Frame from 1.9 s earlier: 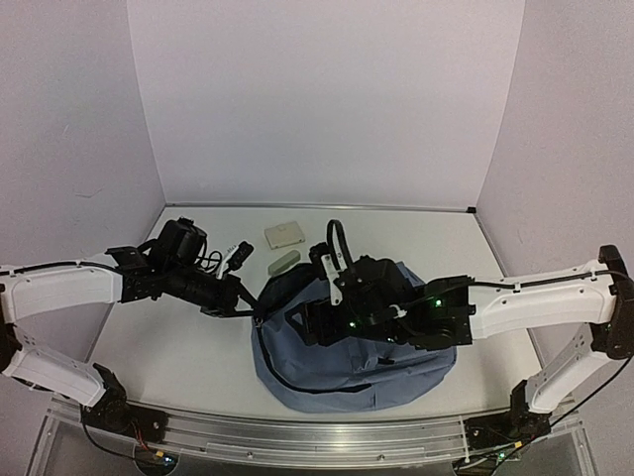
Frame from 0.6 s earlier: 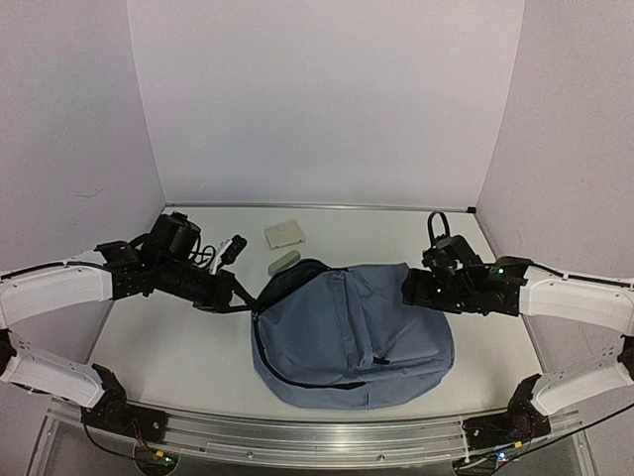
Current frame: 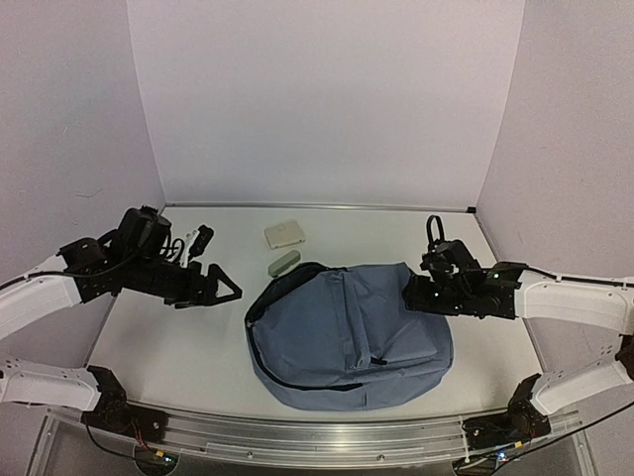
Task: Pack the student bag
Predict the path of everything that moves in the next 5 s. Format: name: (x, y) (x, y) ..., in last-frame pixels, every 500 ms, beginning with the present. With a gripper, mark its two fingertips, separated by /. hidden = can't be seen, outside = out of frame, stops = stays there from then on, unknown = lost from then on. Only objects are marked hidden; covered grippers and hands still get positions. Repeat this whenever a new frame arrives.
blue fabric backpack: (348, 337) (348, 337) (347, 337) (347, 337) (352, 333) (365, 331) (369, 330) stops
robot's left gripper: (215, 297)/(240, 294) (262, 260)/(289, 262) (276, 270)/(296, 274) (290, 279)/(291, 279) (290, 291)/(290, 291) (299, 309)/(299, 309) (279, 310)/(280, 310) (283, 317)/(289, 316) (295, 316)/(295, 315) stops
robot's right gripper: (405, 293)/(427, 297) (405, 297)/(416, 299) (407, 298)/(411, 299) (410, 297)/(410, 297) (407, 279)/(407, 279) (398, 251)/(409, 252) (396, 210)/(424, 218) (325, 299)/(351, 296) (307, 254)/(332, 255) (310, 268)/(332, 270) (314, 275)/(336, 279)

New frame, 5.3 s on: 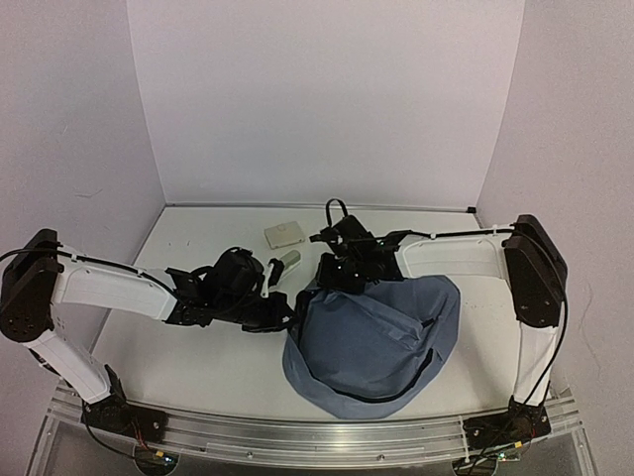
robot's left gripper: (297, 320)/(297, 320) (298, 322)/(298, 322) (299, 327)/(299, 327) (326, 345)/(326, 345) (324, 342)/(325, 342) (320, 342)/(320, 342) (320, 342)/(320, 342) (319, 342)/(319, 342) (311, 342)/(320, 342) (283, 307)/(301, 302) (306, 289)/(328, 281)
robot's right gripper: (318, 278)/(333, 282) (323, 278)/(323, 278) (317, 275)/(317, 275) (350, 275)/(357, 277) (321, 266)/(338, 275) (323, 277)/(334, 289) (323, 292)/(332, 303) (322, 295)/(329, 303) (330, 298)/(330, 298) (331, 291)/(331, 291) (325, 303)/(325, 303)

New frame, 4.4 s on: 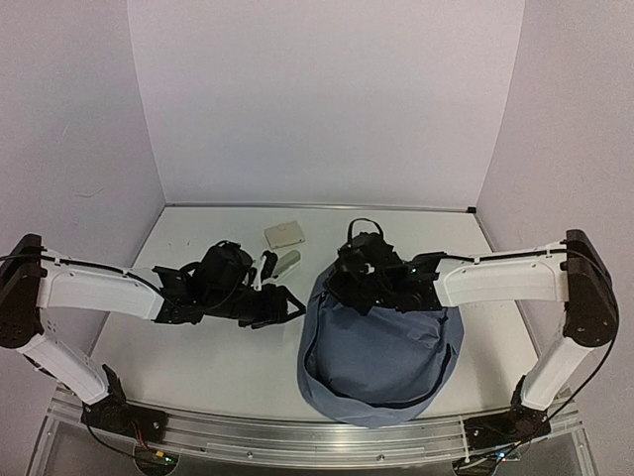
blue fabric backpack: (378, 339) (378, 340) (379, 342) (380, 343) (381, 343) (381, 342) (380, 340) (384, 344) stops
robot's left gripper: (286, 314)/(304, 310) (301, 289)/(323, 281) (320, 299)/(339, 294) (329, 301)/(329, 301) (329, 298)/(329, 298) (327, 286)/(327, 286) (331, 286)/(331, 286) (309, 260)/(318, 257) (304, 293)/(328, 288) (306, 334)/(333, 325) (324, 335)/(324, 335)
robot's right gripper: (332, 285)/(332, 285) (326, 302)/(326, 302) (320, 312)/(320, 312) (319, 315)/(319, 315) (324, 320)/(324, 320) (323, 327)/(323, 327) (324, 327)/(324, 327) (325, 334)/(325, 334) (326, 337)/(326, 337) (324, 338)/(324, 338) (321, 343)/(321, 343)

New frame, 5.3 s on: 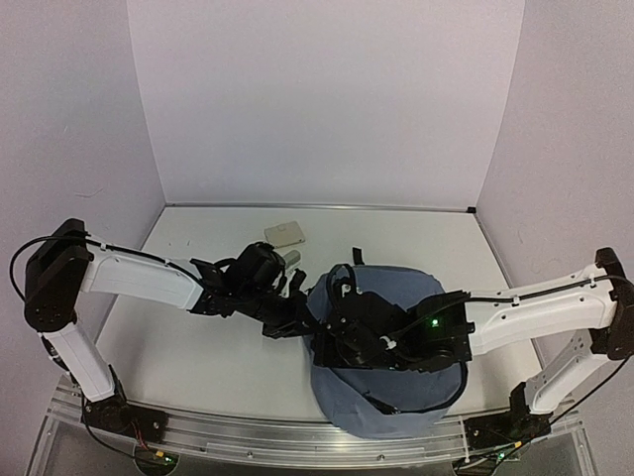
blue fabric backpack: (384, 349) (368, 341) (359, 337) (359, 337) (359, 338) (359, 339) (359, 339) (356, 338) (352, 333) (348, 328) (347, 327)
robot's left gripper: (318, 329)/(318, 328) (298, 304)/(299, 303) (300, 291)/(300, 291) (286, 286)/(304, 280) (283, 305)/(295, 301) (293, 312)/(294, 312) (284, 321)/(284, 321) (281, 310)/(281, 310) (277, 307)/(278, 307) (267, 291)/(278, 284) (265, 326)/(285, 316)
robot's right gripper: (315, 345)/(315, 345) (311, 338)/(311, 338) (300, 325)/(300, 325) (307, 310)/(307, 310) (306, 310)/(306, 310) (309, 312)/(309, 312) (319, 317)/(319, 317) (302, 338)/(302, 338) (295, 359)/(295, 359) (300, 360)/(300, 360) (301, 359)/(301, 359)

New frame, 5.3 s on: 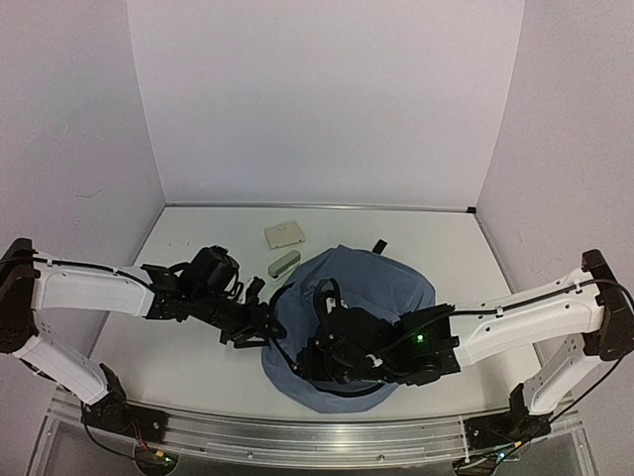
blue fabric backpack: (347, 327) (343, 327) (337, 328) (324, 329) stops
robot's left gripper: (272, 342)/(285, 335) (277, 338)/(277, 338) (264, 335)/(265, 335) (232, 334)/(244, 327) (239, 297)/(265, 290) (313, 313)/(339, 313) (340, 350)/(365, 356) (347, 365)/(361, 371) (349, 378)/(362, 386) (356, 387)/(356, 388) (357, 389)/(357, 389)
robot's right gripper: (301, 358)/(301, 358) (300, 362)/(300, 362) (303, 369)/(306, 369) (329, 289)/(367, 296) (399, 264)/(423, 272) (389, 300)/(399, 307) (378, 315)/(385, 318) (374, 323)/(376, 324) (376, 311)/(376, 311) (365, 295)/(365, 295) (327, 279)/(327, 279)

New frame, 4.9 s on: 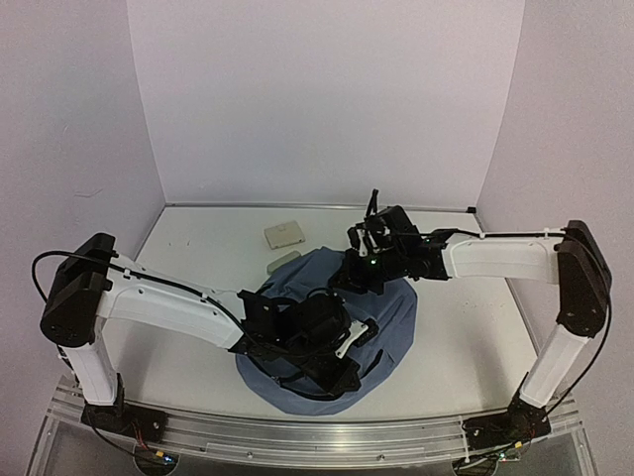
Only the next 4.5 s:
blue fabric backpack: (324, 330) (324, 330) (324, 330) (324, 330) (323, 332) (322, 334) (318, 337) (313, 340) stops
robot's left gripper: (357, 389)/(357, 389) (357, 390)/(358, 390) (347, 384)/(360, 393) (274, 319)/(306, 319) (205, 347)/(242, 335) (235, 344)/(236, 344) (232, 292)/(242, 288) (259, 266)/(291, 261) (298, 322)/(324, 320) (293, 327)/(302, 325)
robot's right gripper: (333, 282)/(333, 282) (300, 268)/(300, 268) (292, 247)/(312, 252) (362, 226)/(389, 234) (359, 270)/(384, 272) (376, 288)/(376, 288) (375, 324)/(375, 324) stops

